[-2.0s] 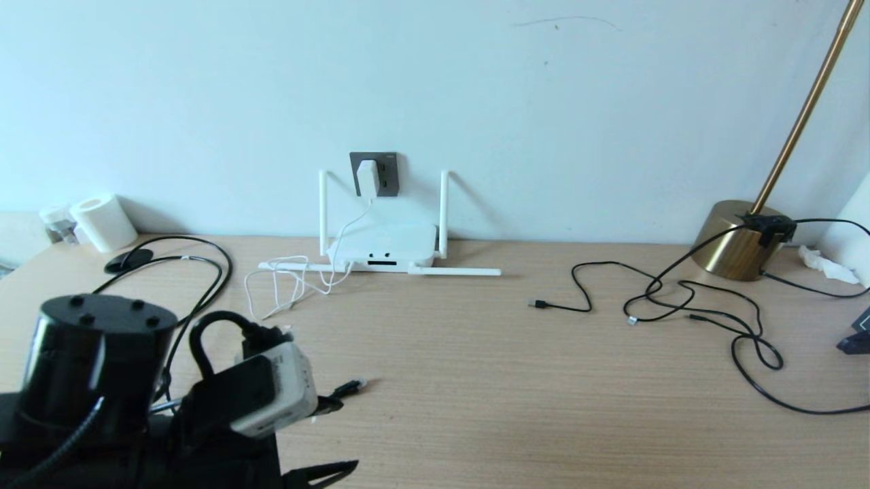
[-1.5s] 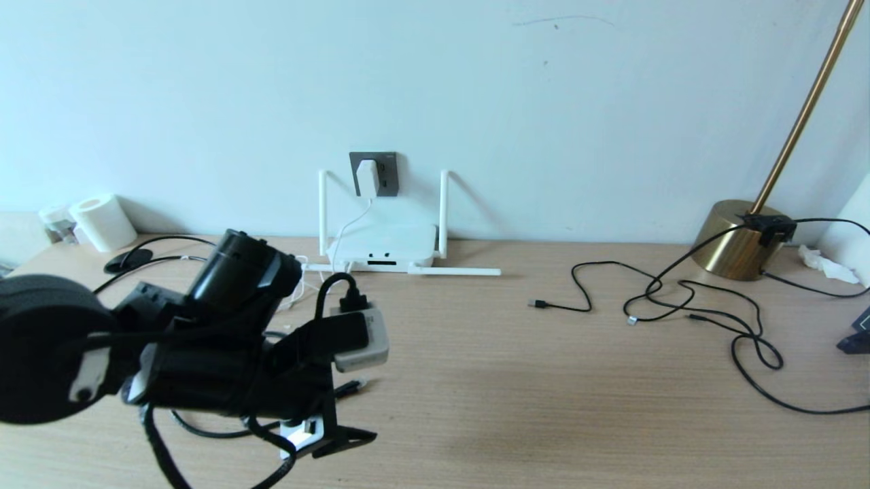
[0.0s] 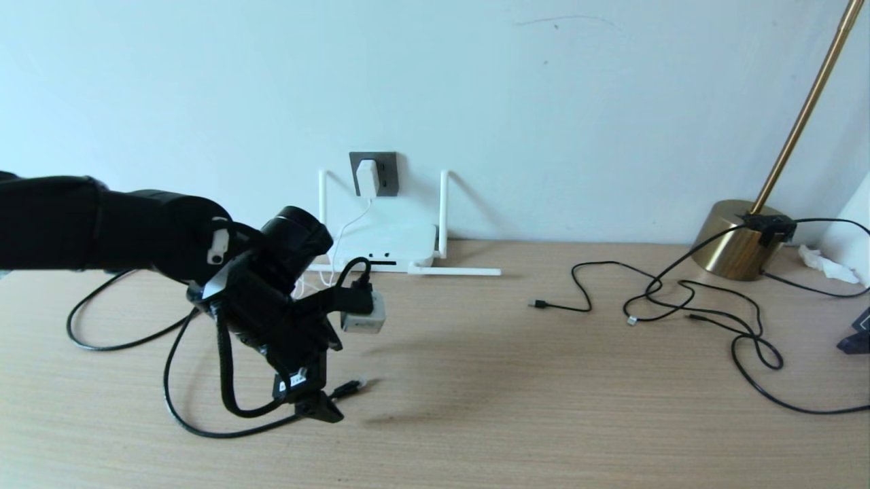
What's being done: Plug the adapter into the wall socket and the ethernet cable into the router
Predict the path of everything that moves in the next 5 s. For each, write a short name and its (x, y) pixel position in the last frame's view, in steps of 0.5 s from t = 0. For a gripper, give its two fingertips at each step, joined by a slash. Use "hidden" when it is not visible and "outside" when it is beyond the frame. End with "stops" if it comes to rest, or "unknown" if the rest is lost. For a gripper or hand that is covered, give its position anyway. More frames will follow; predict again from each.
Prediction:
white power adapter: (367, 179) (377, 207) (385, 231) (385, 231) (385, 231) (385, 231) (385, 231) hidden hidden hidden hidden
left gripper: (343, 418)/(341, 348) (345, 420)/(343, 351) (347, 417)/(345, 358) (347, 396)/(344, 376) (338, 401)/(339, 379) (332, 417)/(335, 371) (355, 397)/(349, 342) (411, 300)/(386, 276) (441, 239)/(394, 233) (424, 228)/(376, 226) (413, 219)/(363, 220)

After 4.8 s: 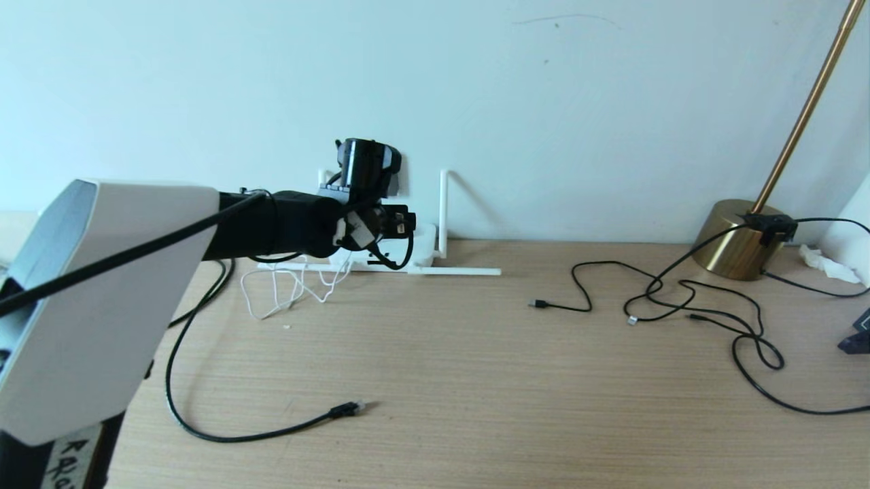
white power adapter: hidden hidden hidden hidden hidden hidden hidden hidden (318, 342) (337, 350) (340, 350)
left gripper: (413, 221)/(364, 221) (412, 215)/(360, 218) (408, 228)/(363, 231) (401, 231)/(371, 232) (398, 229)/(371, 230) (386, 226)/(357, 228) (369, 265)/(341, 263) (355, 331)/(324, 324) (349, 350)/(315, 338) (363, 359)/(324, 344) (366, 359)/(325, 344)

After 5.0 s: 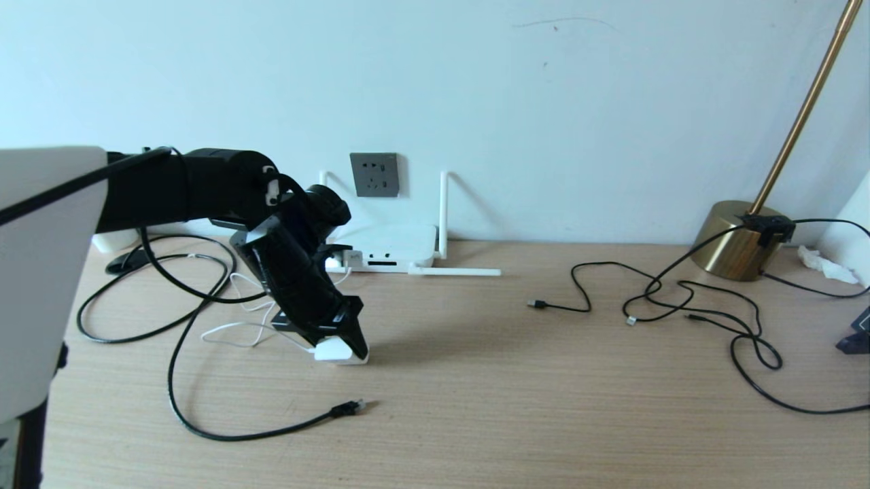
left gripper: (366, 359)/(325, 344) (366, 354)/(311, 346) (360, 335)/(299, 334) (363, 333)/(290, 329) (373, 310)/(296, 302) (372, 287)/(300, 291) (377, 316)/(304, 322) (372, 345)/(299, 351) (372, 350)/(301, 355) (374, 355)/(307, 357) (368, 359)/(319, 359)

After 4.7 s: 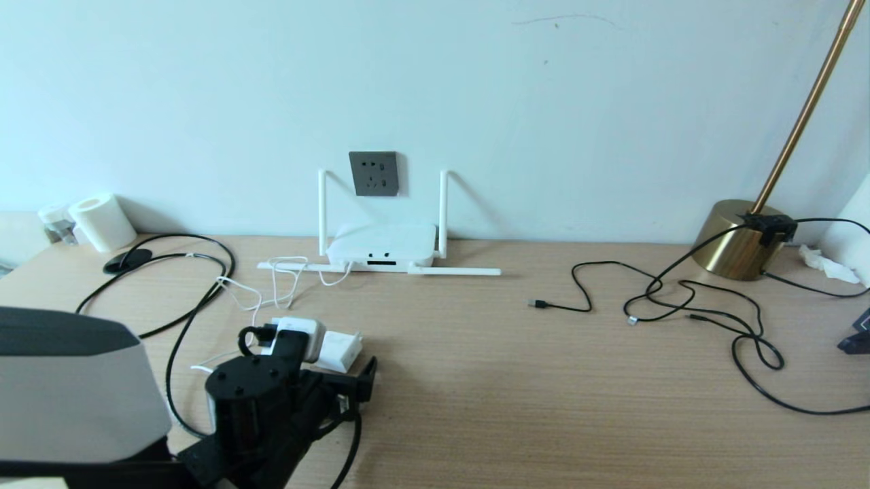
white power adapter: (339, 352) (347, 345) (344, 322) (337, 297) (331, 288) (313, 308) (316, 320) (321, 313) (322, 288) stops
left gripper: (375, 357)/(311, 359) (362, 360)/(325, 360) (342, 349)/(332, 348) (333, 326)/(322, 323) (323, 318)/(312, 311) (305, 327)/(296, 320) (311, 334)/(303, 327) (317, 327)/(309, 321) (318, 303)/(310, 298) (320, 307)/(312, 301) (323, 310)/(314, 304)

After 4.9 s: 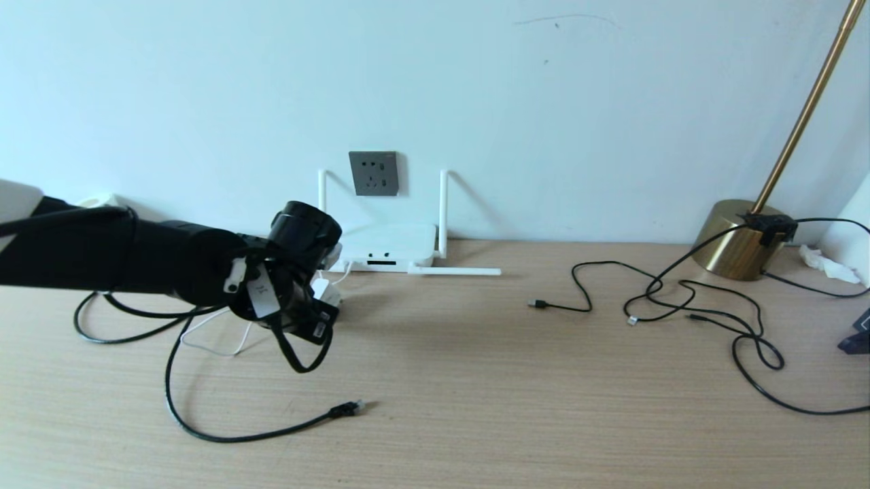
left gripper: (322, 310)/(314, 304) (326, 310)/(315, 304) (334, 310)/(310, 300) (343, 306)/(305, 292) (350, 302)/(302, 285) (344, 298)/(302, 280) (343, 297)/(303, 279) (346, 299)/(304, 284) (345, 300)/(304, 288) (342, 299)/(304, 291) (331, 302)/(303, 295)

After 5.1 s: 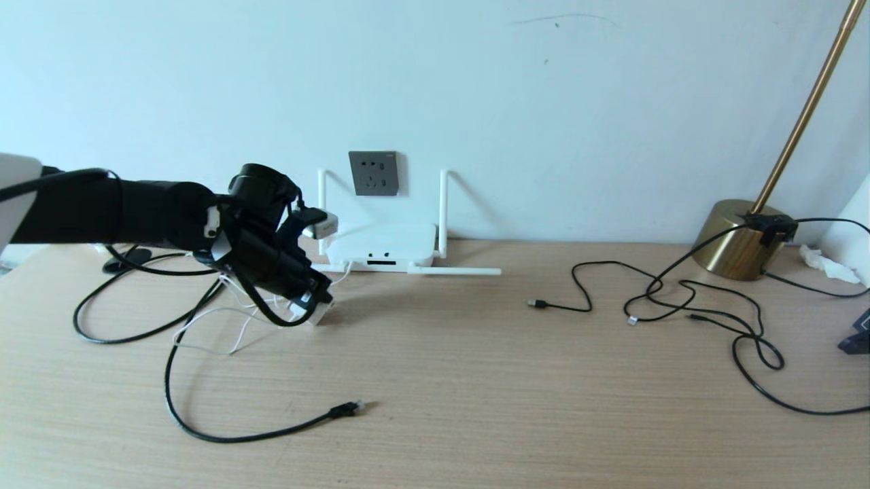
white power adapter: (314, 307) (323, 258) (336, 217) (350, 200) (353, 191) (357, 186) (362, 182) (362, 181) stops
left gripper: (328, 303)/(303, 296) (340, 257)/(315, 250) (351, 215)/(328, 213) (363, 196)/(341, 195) (365, 188)/(343, 188) (368, 184)/(346, 185) (373, 180)/(351, 183) stops

